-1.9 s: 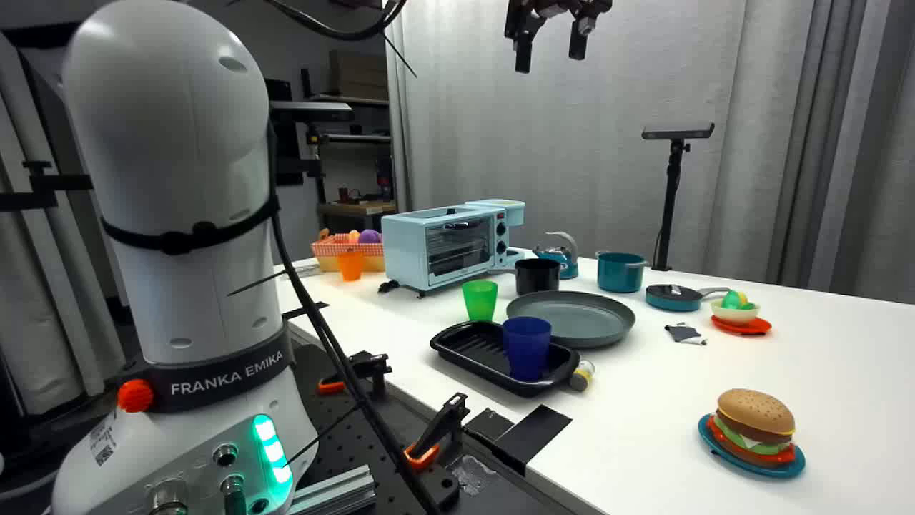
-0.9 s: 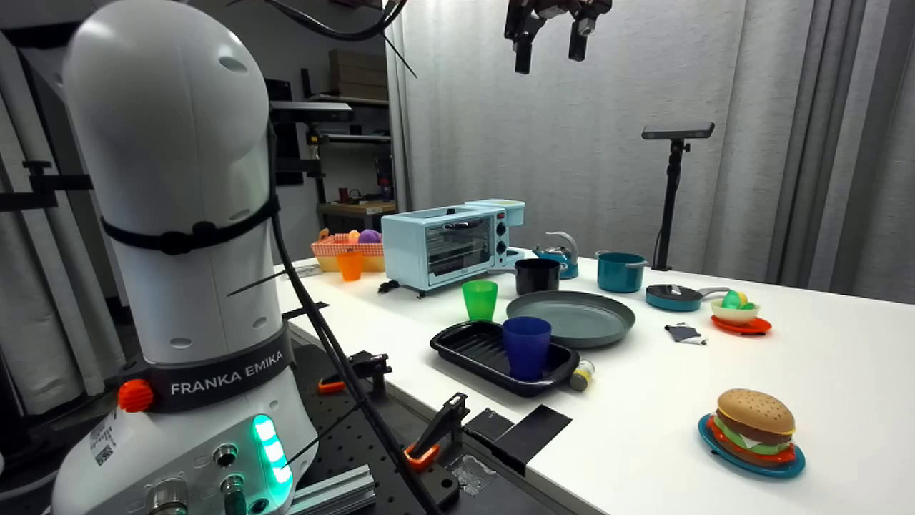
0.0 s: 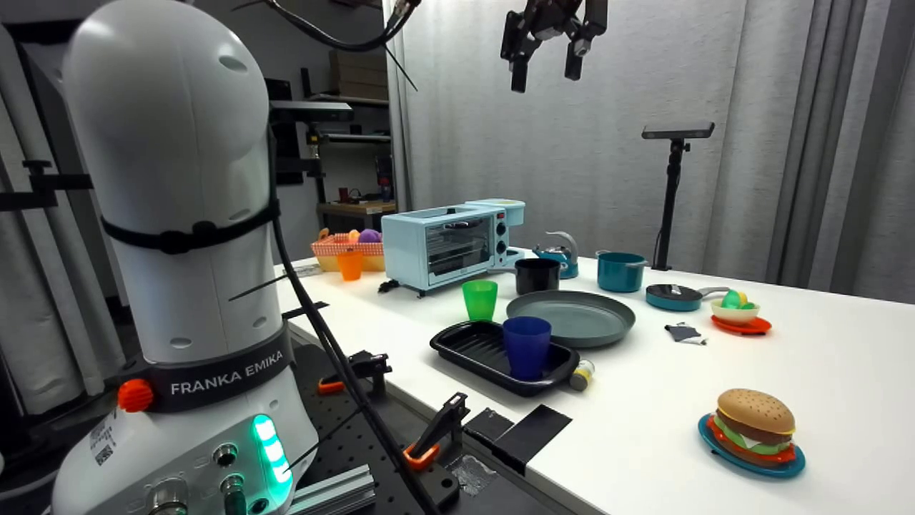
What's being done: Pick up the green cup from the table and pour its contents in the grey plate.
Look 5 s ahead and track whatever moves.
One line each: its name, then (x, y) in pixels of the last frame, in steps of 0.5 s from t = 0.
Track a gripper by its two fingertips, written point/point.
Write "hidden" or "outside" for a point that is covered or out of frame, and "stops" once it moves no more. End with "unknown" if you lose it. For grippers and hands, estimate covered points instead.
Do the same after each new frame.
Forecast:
gripper: (575, 77)/(524, 91) (558, 110)/(507, 124) (538, 154)/(489, 162) (520, 193)/(473, 195) (501, 210)/(455, 212) (491, 224)/(444, 226) (493, 234)/(448, 235) (489, 242)/(445, 242) (489, 242)/(445, 242) (492, 243)/(448, 244) (485, 253)/(442, 253)

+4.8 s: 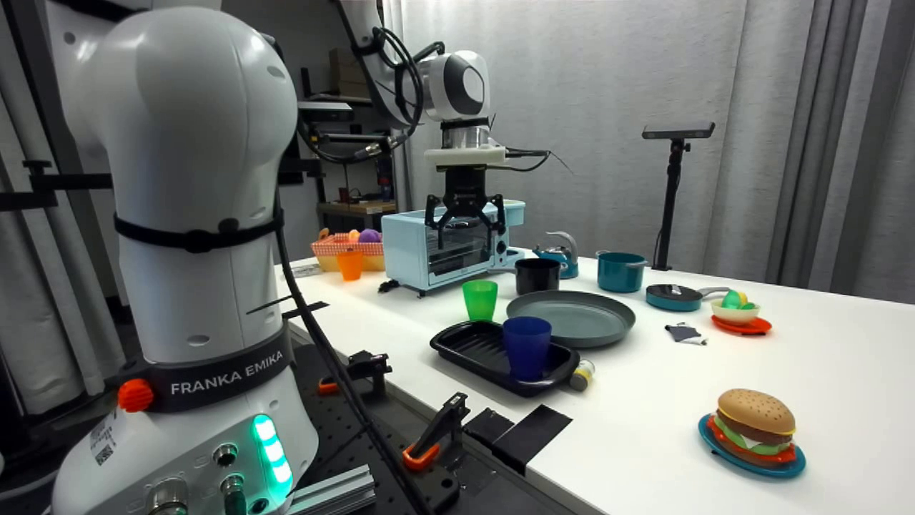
green plastic cup: (480, 300) (480, 300) (480, 300) (480, 300) (480, 300) (479, 301) (476, 301) (472, 302) (485, 282) (501, 260) (533, 240)
gripper: (488, 249)/(444, 249) (481, 257)/(439, 257) (483, 263)/(442, 263) (478, 278)/(438, 276) (472, 286)/(432, 284) (474, 288)/(435, 286) (471, 297)/(443, 295) (458, 298)/(453, 298) (462, 283)/(460, 283) (487, 255)/(485, 256) (518, 238)/(517, 238)

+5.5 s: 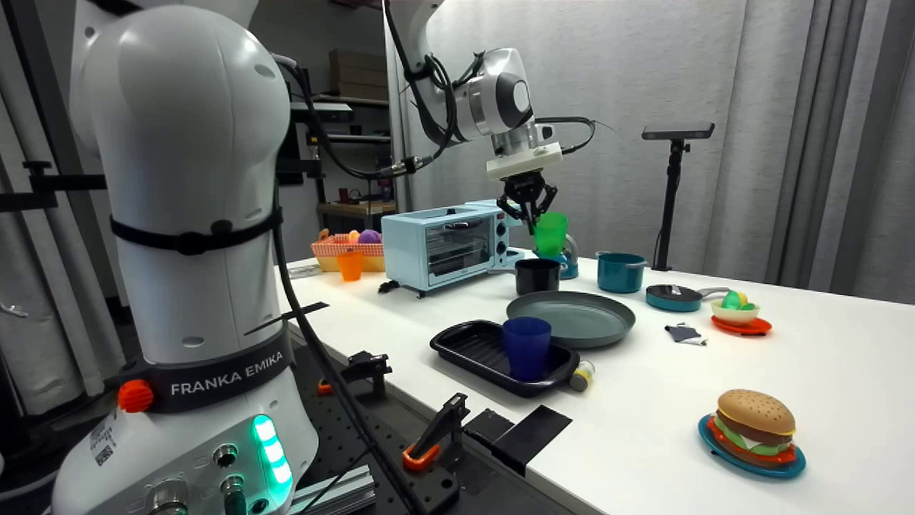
green plastic cup: (550, 235) (574, 229) (589, 223) (586, 224) (583, 225) (579, 221) (576, 205) (584, 173) (598, 137) (601, 127) (604, 116)
yellow toy fry: hidden hidden (588, 222) (584, 226) (581, 229) (578, 228) (576, 214) (584, 197) (591, 324) (598, 319) (599, 320)
yellow toy fry: hidden hidden hidden hidden hidden (581, 222) (581, 208) (587, 185) (587, 243) (612, 329) (612, 329)
yellow toy fry: hidden hidden hidden hidden hidden (581, 227) (580, 212) (589, 184) (602, 150) (605, 140) (607, 130)
yellow toy fry: hidden hidden hidden hidden hidden (583, 226) (582, 212) (590, 182) (604, 149) (607, 138) (609, 128)
yellow toy fry: hidden hidden hidden hidden hidden (584, 226) (583, 211) (591, 182) (605, 148) (608, 138) (611, 128)
yellow toy fry: hidden hidden hidden hidden hidden (585, 224) (584, 209) (593, 181) (607, 147) (610, 137) (612, 127)
gripper: (535, 231)/(533, 232) (558, 226)/(556, 226) (572, 222)/(570, 223) (572, 229)/(570, 229) (567, 227)/(565, 227) (560, 229)/(558, 229) (560, 210)/(558, 210) (567, 181)/(566, 181) (582, 144)/(581, 145) (585, 135)/(584, 136) (588, 125)/(586, 126)

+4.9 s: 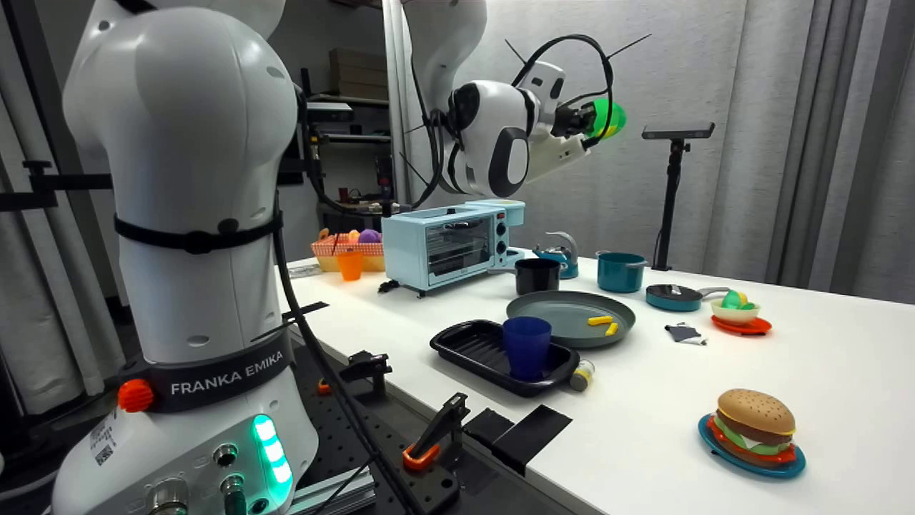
green plastic cup: (603, 119) (607, 101) (610, 88) (614, 81) (617, 94) (608, 143) (589, 196) (569, 246) (552, 252) (528, 228) (503, 215)
yellow toy fry: (608, 132) (605, 118) (610, 242) (606, 332) (589, 333) stops
yellow toy fry: (609, 130) (609, 115) (583, 236) (569, 326) (579, 330) stops
yellow toy fry: (610, 130) (612, 114) (583, 225) (560, 307) stops
yellow toy fry: (612, 129) (615, 113) (566, 220) (538, 306) (553, 326) stops
gripper: (587, 127)/(586, 128) (591, 111)/(590, 112) (594, 97)/(593, 98) (598, 86)/(596, 87) (603, 97)/(602, 98) (592, 150)/(590, 151) (568, 212)/(567, 212) (552, 248)/(551, 248) (535, 262)/(533, 262) (523, 225)/(521, 225) (471, 196)/(469, 196)

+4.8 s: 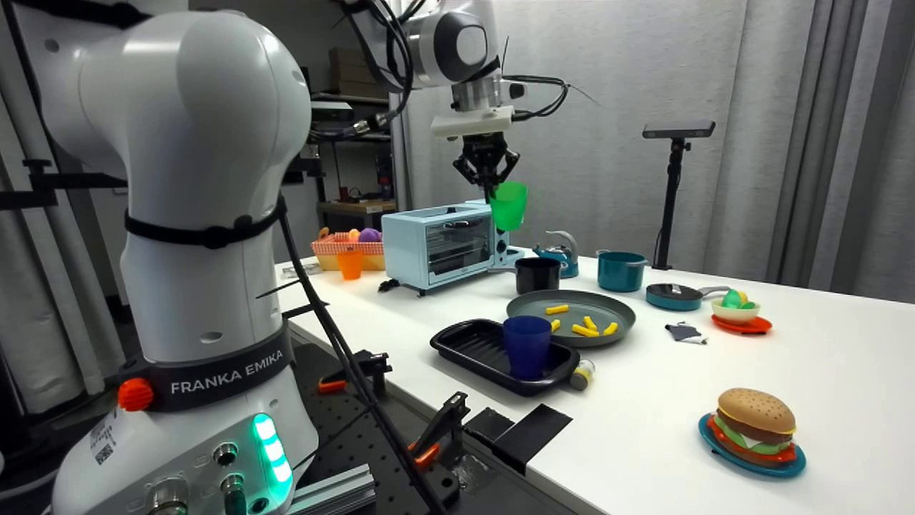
green plastic cup: (508, 206) (496, 227) (484, 249) (476, 268) (482, 280) (489, 292) (493, 300) stops
gripper: (493, 202)/(491, 202) (462, 206)/(460, 206) (463, 241)/(461, 241) (460, 261)/(458, 261) (463, 273)/(461, 273) (477, 292)/(475, 292) (485, 292)/(474, 291) (494, 288)/(462, 287) (496, 270)/(458, 270) (503, 238)/(464, 240) (526, 212)/(485, 214)

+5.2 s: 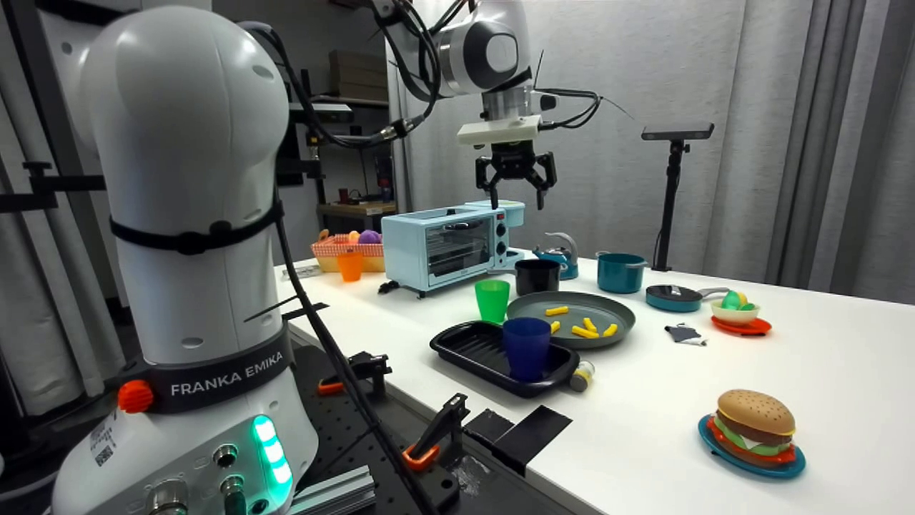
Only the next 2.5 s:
gripper: (539, 207)/(497, 207) (567, 195)/(523, 195) stops

